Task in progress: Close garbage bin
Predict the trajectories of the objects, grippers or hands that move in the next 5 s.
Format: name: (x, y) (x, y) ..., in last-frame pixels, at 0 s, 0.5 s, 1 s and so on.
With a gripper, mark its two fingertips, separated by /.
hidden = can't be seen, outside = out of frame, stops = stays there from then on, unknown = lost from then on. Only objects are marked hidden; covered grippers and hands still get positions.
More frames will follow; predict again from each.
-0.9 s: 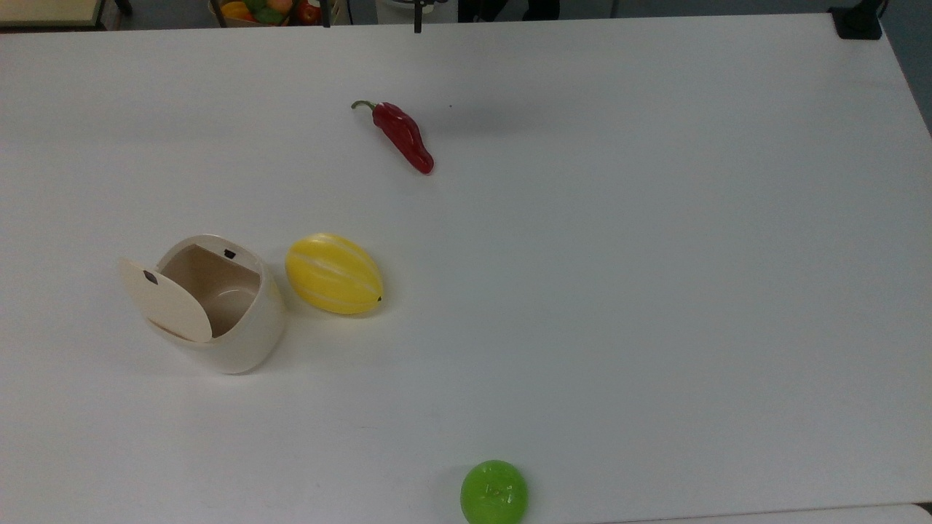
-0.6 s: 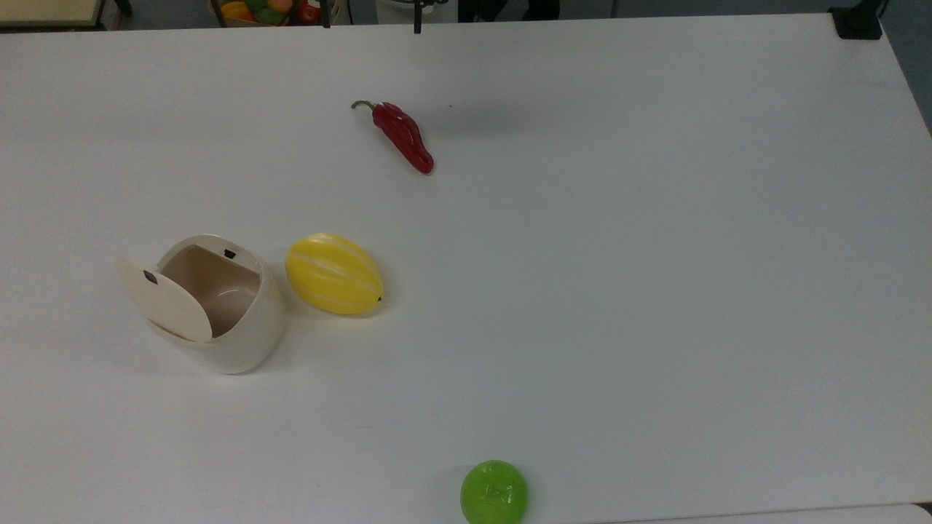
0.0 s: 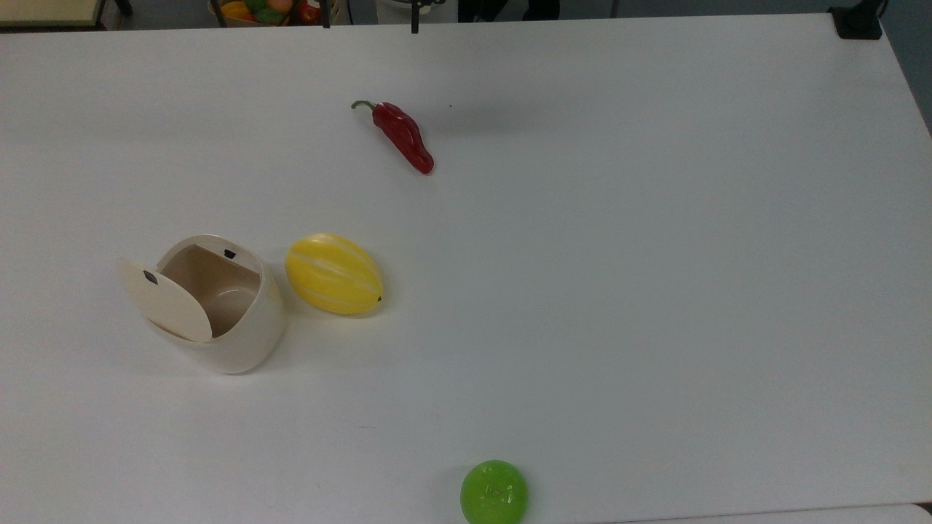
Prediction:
beige garbage bin lid: (166, 300) (166, 300) (166, 300) (166, 300) (166, 300) (166, 300) (166, 300) (167, 300) (181, 293) (197, 288) (201, 288)
gripper: (331, 25)/(411, 29) (357, 36)/(387, 37) (371, 38)/(372, 38) (319, 71)/(319, 71) (217, 148)/(217, 148) (140, 219)/(141, 219) (100, 274)/(101, 275) (115, 284)/(115, 285) (164, 278)/(165, 278) (213, 266)/(213, 267) (227, 261)/(227, 262)

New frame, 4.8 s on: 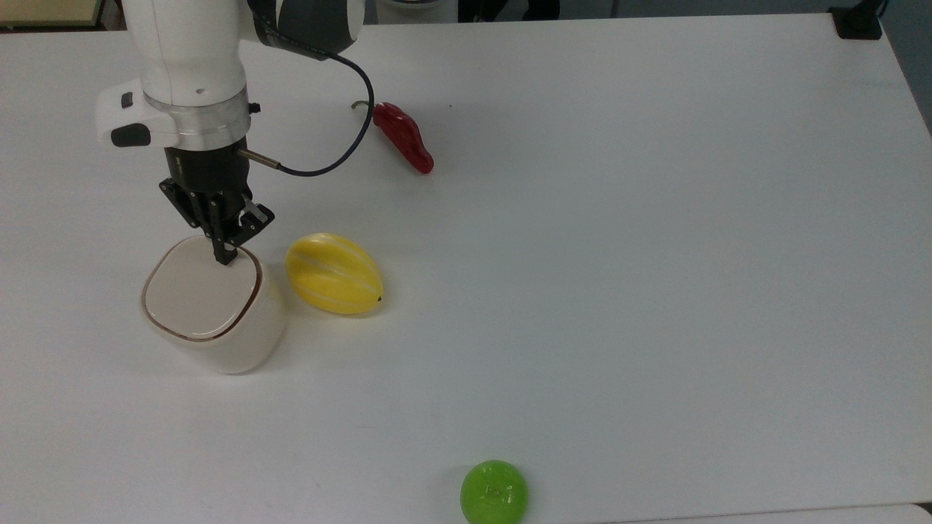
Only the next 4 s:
gripper: (227, 263)/(227, 263) (219, 260)/(220, 260) (222, 262)/(222, 262) (222, 263)/(223, 263) (222, 263)/(223, 263) (217, 223)/(218, 223) (323, 122)/(323, 123) (381, 62)/(384, 63) (362, 33)/(422, 36)

